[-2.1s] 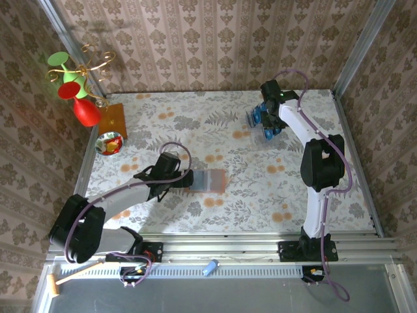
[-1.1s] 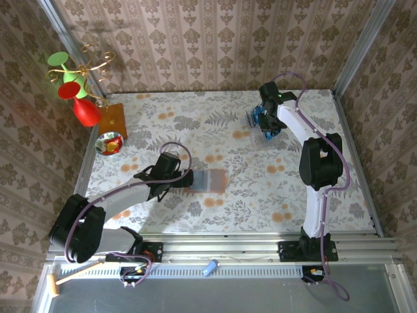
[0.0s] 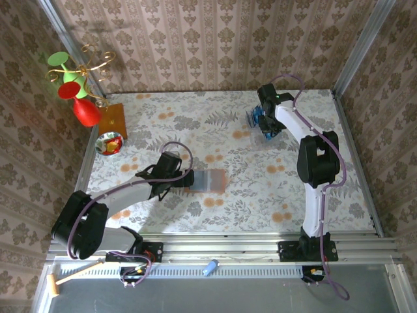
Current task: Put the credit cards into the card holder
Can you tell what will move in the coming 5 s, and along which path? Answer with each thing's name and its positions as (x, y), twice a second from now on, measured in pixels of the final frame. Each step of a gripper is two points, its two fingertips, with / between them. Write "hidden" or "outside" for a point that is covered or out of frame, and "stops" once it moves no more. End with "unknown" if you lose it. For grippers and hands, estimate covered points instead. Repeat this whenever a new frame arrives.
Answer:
blue credit card: (268, 132) (268, 131) (267, 131) (267, 130) (267, 130) (268, 129) (258, 134) (233, 156) (222, 174) (209, 180) (215, 177)
robot's right gripper: (269, 129)/(274, 128) (269, 126)/(271, 125) (268, 126)/(269, 126) (267, 126)/(269, 125) (267, 126)/(269, 126) (268, 125)/(268, 125) (263, 115)/(264, 115) (231, 158)/(231, 159) (223, 168)/(223, 169) (209, 172)/(210, 173) (209, 175)/(209, 175)

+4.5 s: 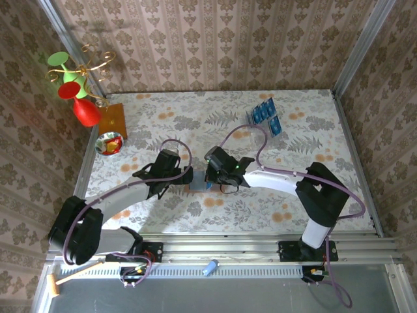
blue credit card: (208, 180) (215, 177) (222, 174) (228, 171) (230, 167) (231, 167) (231, 170) (230, 169) (225, 164) stops
pink card holder with clear sleeves: (205, 181) (210, 179) (216, 177) (222, 175) (223, 175) (223, 175) (222, 175) (221, 175) (220, 175) stops
robot's left gripper: (168, 168)/(190, 167) (168, 168)/(190, 167) (168, 168)/(190, 167) (171, 167)/(193, 167) (191, 159)/(213, 164) (195, 163)/(216, 170) (192, 166)/(213, 173) (191, 166)/(212, 172) (189, 167)/(210, 174) (187, 168)/(209, 174) (185, 170)/(207, 176)
robot's right gripper: (209, 173)/(210, 173) (209, 175)/(209, 175) (221, 173)/(221, 173) (229, 167)/(229, 167) (234, 164)/(235, 164) (231, 161)/(232, 162) (234, 166)/(234, 166) (232, 163)/(232, 163) (228, 160)/(228, 160) stops

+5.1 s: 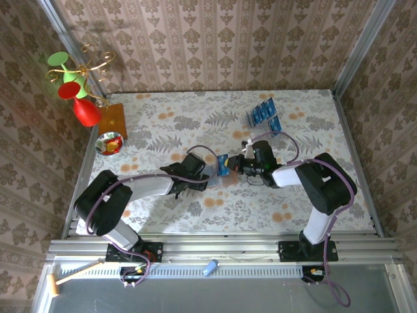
blue credit card: (223, 165) (220, 165) (217, 165) (215, 164) (213, 165) (214, 169) (213, 171) (211, 172) (211, 172) (213, 172) (217, 172)
robot's right gripper: (226, 161)/(226, 161) (223, 161)/(223, 162) (219, 159)/(220, 160) (217, 160)/(218, 161) (216, 162)/(216, 162) (217, 166)/(217, 166) (216, 168)/(216, 168) (215, 169)/(215, 169) (212, 168)/(214, 169) (209, 164)/(217, 166) (214, 162)/(224, 164)

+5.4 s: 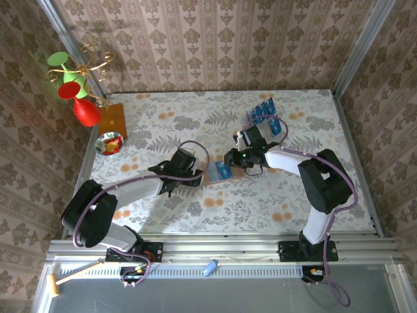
blue credit card: (223, 170) (223, 170) (222, 170) (216, 172) (213, 172) (211, 173) (208, 173) (208, 173) (209, 173) hidden hidden
pink card holder with clear sleeves: (223, 171) (223, 171) (222, 171) (222, 171) (222, 171) (220, 173) (216, 175) (216, 175) (217, 175) (216, 175) (214, 175)
robot's left gripper: (177, 165)/(199, 170) (179, 167)/(200, 172) (181, 166)/(203, 170) (182, 165)/(203, 170) (182, 165)/(204, 170) (180, 163)/(201, 168) (175, 162)/(197, 167) (170, 164)/(191, 168) (176, 163)/(198, 168) (187, 161)/(208, 167) (195, 163)/(215, 170)
robot's right gripper: (225, 160)/(229, 161) (231, 162)/(232, 162) (229, 163)/(230, 163) (222, 167)/(222, 167) (219, 167)/(220, 167) (218, 168)/(219, 168) (216, 172)/(217, 172) (220, 165)/(221, 165) (228, 168)/(232, 168) (229, 170)/(229, 170) (226, 171)/(226, 171)

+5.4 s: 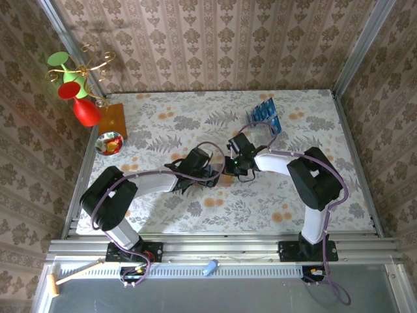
pink card holder with clear sleeves: (212, 174) (211, 174) (211, 174) (210, 173) (209, 173) (205, 175) (203, 175) (203, 175) (203, 175) (202, 175) (198, 175)
robot's left gripper: (197, 164)/(218, 171) (197, 166)/(216, 173) (198, 166)/(217, 172) (197, 166)/(216, 172) (196, 165)/(217, 171) (175, 150)/(197, 152) (163, 155)/(185, 154) (163, 159)/(184, 158) (171, 161)/(192, 161) (178, 163)/(199, 164) (181, 167)/(201, 168)
robot's right gripper: (222, 170)/(223, 170) (220, 167)/(225, 168) (220, 165)/(228, 167) (216, 164)/(223, 166) (213, 164)/(219, 166) (205, 165)/(212, 167) (187, 159)/(194, 161) (196, 161)/(203, 162) (213, 168)/(221, 170) (214, 169)/(222, 170) (210, 167)/(217, 168)

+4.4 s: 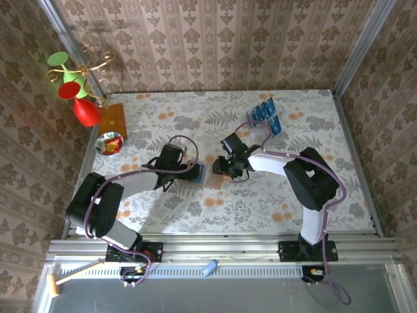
blue credit card: (195, 173) (192, 173) (189, 173) (193, 174) (201, 176) (206, 177) (207, 177) (209, 177) (211, 178) (208, 179) (206, 180)
pink card holder with clear sleeves: (203, 175) (199, 175) (196, 175) (200, 176) (209, 176) (214, 176) (216, 177) (218, 177) (220, 179) (216, 179) (214, 179)
robot's left gripper: (177, 163)/(198, 164) (181, 167)/(201, 168) (181, 167)/(201, 167) (182, 167)/(202, 168) (193, 172)/(212, 174) (189, 168)/(209, 170) (179, 167)/(200, 167) (179, 167)/(200, 167) (188, 166)/(209, 167) (195, 168)/(215, 170) (197, 167)/(217, 169)
robot's right gripper: (215, 169)/(223, 170) (211, 167)/(217, 169) (209, 167)/(215, 169) (206, 166)/(213, 167) (215, 159)/(221, 161) (231, 156)/(240, 158) (236, 169)/(243, 170) (242, 175)/(243, 175) (243, 177)/(244, 177) (241, 177)/(241, 177) (237, 175)/(238, 175)

